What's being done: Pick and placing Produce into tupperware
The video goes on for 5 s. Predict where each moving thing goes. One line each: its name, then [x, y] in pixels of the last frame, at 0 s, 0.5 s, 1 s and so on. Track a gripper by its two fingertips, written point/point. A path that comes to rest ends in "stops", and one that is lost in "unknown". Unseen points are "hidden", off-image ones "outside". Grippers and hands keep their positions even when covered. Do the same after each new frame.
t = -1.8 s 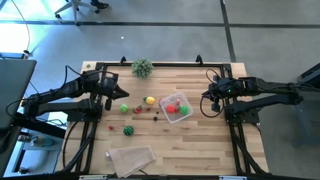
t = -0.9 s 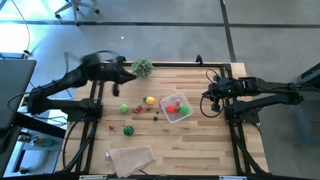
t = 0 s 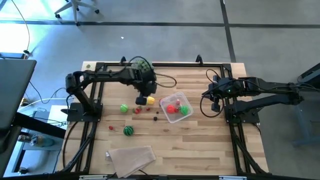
yellow toy pineapple: [149, 100] [149, 100] hidden hidden hidden hidden hidden [166, 93] [173, 95] [178, 99] hidden
robot's left gripper: [150, 94]/[150, 95] [152, 93]/[151, 100] [152, 96]/[150, 103] [152, 96]/[149, 105] [150, 98]/[148, 106] [151, 98]/[149, 105] [150, 99]/[148, 105] [156, 93]/[155, 99] [177, 92]/[175, 99] [180, 97]/[178, 104] [180, 99]/[178, 105]

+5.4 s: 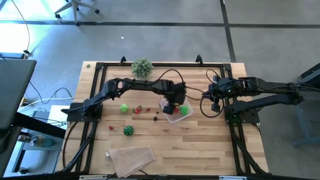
robot's left gripper: [178, 101]/[175, 107] [178, 100]/[176, 107] [176, 97]/[174, 105] [175, 94]/[174, 104] [161, 98]/[161, 106] [160, 94]/[160, 103] [152, 81]/[153, 90] [127, 91]/[130, 99] [122, 98]/[123, 106] [128, 93]/[126, 101] [128, 96]/[124, 103]

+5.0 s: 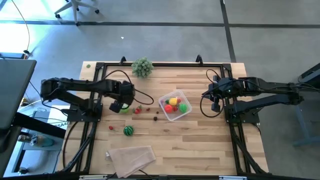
light green toy cabbage: [124, 108] [126, 108] [128, 109] [130, 109] [131, 109] [132, 109] [133, 109] [134, 109] [134, 108] hidden [159, 88]
robot's left gripper: [128, 96]/[124, 103] [127, 102]/[123, 110] [124, 105]/[121, 112] [128, 105]/[125, 112] [130, 104]/[127, 111] [130, 104]/[128, 111] [132, 104]/[130, 111] [133, 104]/[131, 110] [132, 99]/[130, 106] [140, 87]/[140, 95] [164, 83]/[164, 92]

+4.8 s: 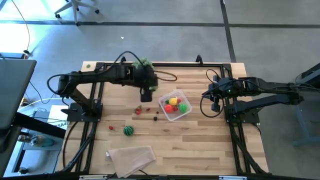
light green toy cabbage: [154, 87] [166, 91] [172, 97] [172, 100] stops
robot's left gripper: [155, 82]/[155, 90] [169, 87]/[169, 95] [174, 94]/[173, 101] [172, 98]/[171, 105] [171, 100]/[170, 107] [171, 99]/[170, 107] [171, 98]/[170, 107] [170, 98]/[170, 107] [169, 96]/[169, 106] [161, 96]/[162, 105] [146, 94]/[147, 103]

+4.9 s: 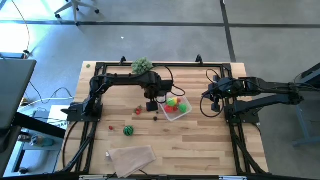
robot's left gripper: [149, 96]/[151, 105] [143, 91]/[145, 100] [136, 86]/[139, 96] [128, 93]/[131, 103] [126, 103]/[130, 111] [134, 106]/[135, 116] [136, 109]/[137, 118] [139, 110]/[139, 119] [139, 110]/[139, 120] [139, 108]/[140, 117] [139, 111]/[139, 116]

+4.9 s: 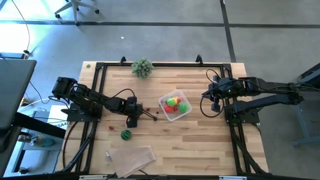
robot's left gripper: [139, 111]/[139, 116] [139, 112]/[139, 115] [139, 112]/[139, 115] [140, 112]/[140, 116] [147, 110]/[147, 114] [167, 97]/[166, 101] [172, 97]/[172, 101] [167, 99]/[167, 103] stops

